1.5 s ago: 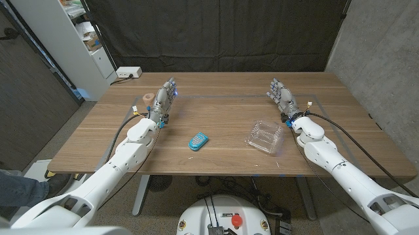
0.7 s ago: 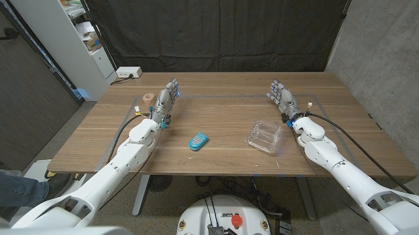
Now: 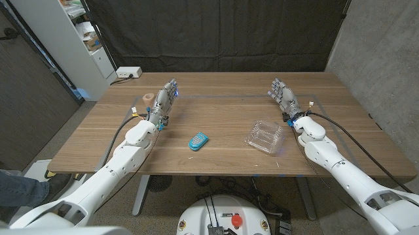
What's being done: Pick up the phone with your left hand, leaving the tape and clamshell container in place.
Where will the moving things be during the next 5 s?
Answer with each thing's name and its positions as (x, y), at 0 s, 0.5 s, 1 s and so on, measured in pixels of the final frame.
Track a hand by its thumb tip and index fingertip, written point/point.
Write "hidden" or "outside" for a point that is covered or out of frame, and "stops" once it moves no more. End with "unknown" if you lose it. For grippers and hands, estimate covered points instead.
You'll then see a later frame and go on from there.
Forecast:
left robot hand: (175, 87)/(174, 80) (172, 87)/(172, 79) (169, 87)/(170, 79) (166, 87)/(168, 79) (164, 85)/(166, 77) (163, 85)/(165, 76) (162, 85)/(163, 77) (161, 87)/(161, 78) (161, 91)/(161, 81) (164, 95)/(163, 82) (169, 99)/(166, 82)

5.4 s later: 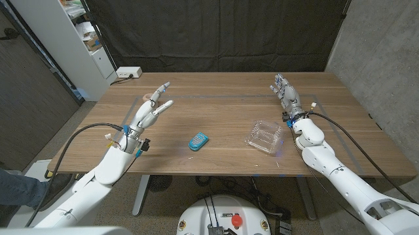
left robot hand: (173, 102)/(169, 83) (177, 105)/(173, 84) (182, 109)/(178, 86) (186, 112)/(182, 87) (191, 116)/(186, 90) (193, 120)/(189, 94) (196, 124)/(191, 97) (197, 127)/(194, 100) (198, 130)/(196, 104) (198, 132)/(197, 107) (198, 134)/(199, 111)

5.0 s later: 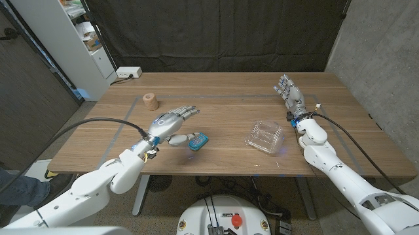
left robot hand: (198, 134)/(199, 111) (199, 137)/(199, 116) (199, 140)/(200, 120) (198, 144)/(201, 123) (200, 146)/(202, 126) (202, 147)/(204, 128) (204, 148)/(206, 129) (206, 149)/(207, 130) (207, 149)/(208, 131) (205, 148)/(209, 132) (202, 146)/(209, 133)

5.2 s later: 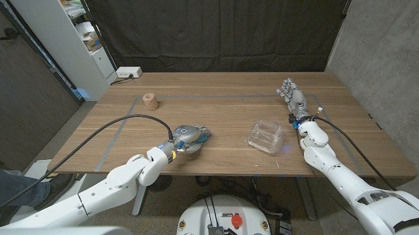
blue toy phone: (198, 139) (198, 138) (198, 138) (198, 136) (197, 134) (196, 132) (194, 127) (193, 123) (193, 118) (192, 115) (192, 111)
left robot hand: (201, 145)/(209, 133) (201, 144)/(208, 132) (202, 143)/(208, 131) (202, 142)/(208, 130) (201, 140)/(208, 128) (200, 137)/(206, 126) (198, 133)/(204, 121) (196, 128)/(203, 117) (195, 124)/(203, 113) (195, 120)/(202, 109) (195, 117)/(202, 105)

